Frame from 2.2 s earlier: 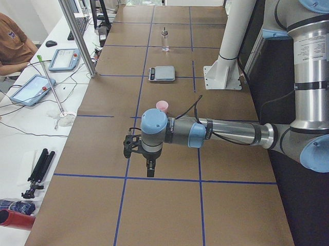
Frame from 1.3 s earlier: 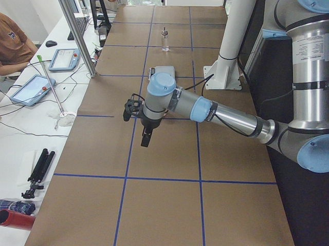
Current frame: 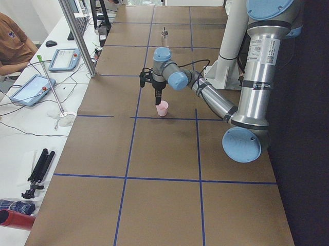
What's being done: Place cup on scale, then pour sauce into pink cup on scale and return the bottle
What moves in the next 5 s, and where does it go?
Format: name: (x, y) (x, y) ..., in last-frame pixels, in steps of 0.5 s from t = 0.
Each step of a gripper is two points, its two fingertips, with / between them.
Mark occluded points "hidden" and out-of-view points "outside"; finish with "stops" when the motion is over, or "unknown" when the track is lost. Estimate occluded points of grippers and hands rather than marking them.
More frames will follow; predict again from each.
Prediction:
pink cup: (162, 108) (162, 108) (162, 108) (162, 108) (162, 105) (163, 92) (164, 79) (163, 65) stops
robot's left gripper: (157, 105)/(157, 93) (160, 112)/(159, 101) (164, 115)/(163, 104) (163, 118)/(162, 108) (163, 118)/(162, 110) (165, 109)/(165, 108) (166, 86)/(166, 86) (166, 67)/(166, 67) (167, 66)/(166, 66) (168, 68)/(168, 68) (167, 69)/(167, 68)

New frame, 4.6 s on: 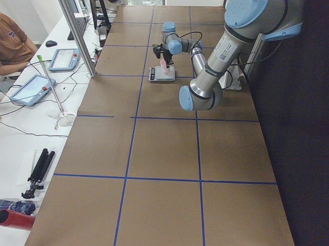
robot's left gripper: (168, 68)/(168, 68) (167, 69)/(167, 68) (167, 69)/(166, 68) (168, 69)/(164, 61) (168, 65)/(164, 56) (163, 68)/(162, 59) (148, 79)/(150, 69) (134, 90)/(140, 81) (127, 100)/(135, 91) (127, 112)/(137, 102) (124, 119)/(135, 110)
robot's right gripper: outside outside outside outside outside outside (177, 14)/(178, 11) (180, 32)/(181, 27) (177, 39)/(176, 34) (174, 41)/(173, 36) (172, 44)/(171, 38)

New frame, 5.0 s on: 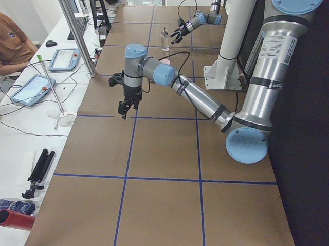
clear glass sauce bottle: (165, 40) (165, 40) (165, 40) (165, 40) (165, 40) (164, 40) (161, 37) (159, 34) (157, 31) stops
robot's left gripper: (124, 119)/(135, 110) (124, 119)/(135, 111) (123, 119)/(134, 110) (123, 118)/(134, 110) (122, 118)/(134, 109) (123, 117)/(134, 109) (123, 117)/(134, 108) (122, 120)/(134, 111) (122, 132)/(136, 123) (128, 158)/(141, 144) (126, 176)/(137, 161)
robot's right gripper: (172, 44)/(171, 38) (170, 43)/(169, 36) (167, 43)/(167, 37) (165, 44)/(165, 38) (163, 45)/(163, 38) (162, 44)/(162, 39) (160, 40)/(159, 36) (157, 37)/(157, 32) (155, 35)/(154, 28) stops

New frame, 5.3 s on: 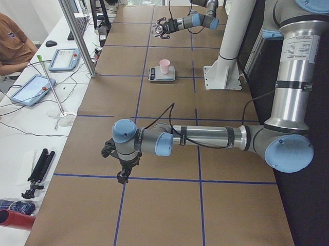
clear glass sauce bottle: (158, 31) (159, 36) (160, 41) (160, 44) (160, 43) (159, 42) (159, 40) stops
robot's right gripper: (156, 37)/(154, 28) (159, 42)/(157, 33) (160, 47)/(158, 39) (159, 50)/(157, 42) (158, 48)/(157, 41) (157, 46)/(156, 39) (157, 45)/(156, 38) (156, 44)/(156, 38) stops

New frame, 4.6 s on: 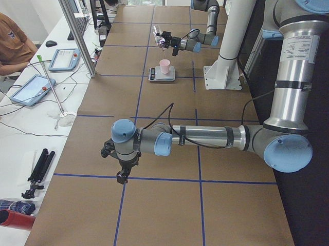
robot's left gripper: (126, 181)/(136, 165) (125, 180)/(136, 164) (125, 180)/(135, 164) (125, 180)/(135, 164) (125, 179)/(135, 164) (124, 177)/(134, 161) (123, 170)/(134, 155) (125, 162)/(136, 147) stops
robot's right gripper: (156, 41)/(157, 35) (157, 43)/(157, 36) (157, 45)/(157, 38) (157, 48)/(156, 39) (158, 46)/(157, 37) (159, 43)/(157, 36) (154, 42)/(154, 37) (151, 37)/(152, 34) stops

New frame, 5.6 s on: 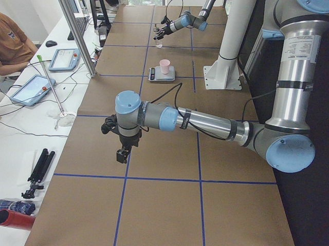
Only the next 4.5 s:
robot's right gripper: (155, 39)/(157, 35) (156, 39)/(157, 35) (157, 39)/(159, 33) (158, 40)/(160, 34) (164, 43)/(166, 36) (175, 38)/(176, 30) (178, 32)/(178, 23) (171, 18)/(170, 10) (163, 4)/outside outside

